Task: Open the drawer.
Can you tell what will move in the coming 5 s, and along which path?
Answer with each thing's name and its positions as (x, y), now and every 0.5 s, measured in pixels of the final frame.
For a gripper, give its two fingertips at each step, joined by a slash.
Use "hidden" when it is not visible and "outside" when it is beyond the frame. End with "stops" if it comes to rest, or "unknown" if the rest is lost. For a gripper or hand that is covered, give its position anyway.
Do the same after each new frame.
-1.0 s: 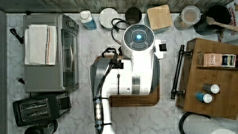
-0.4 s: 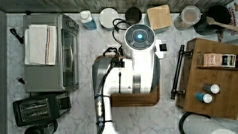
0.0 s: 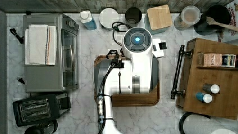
gripper: (145, 66)/(129, 55) (154, 59)/(136, 55) (174, 59)/(157, 54) (190, 61)/(173, 55) (191, 64)/(174, 59) (187, 64)/(170, 60) (188, 65)/(171, 61) (185, 69)/(169, 65) (181, 69)/(165, 65) stops

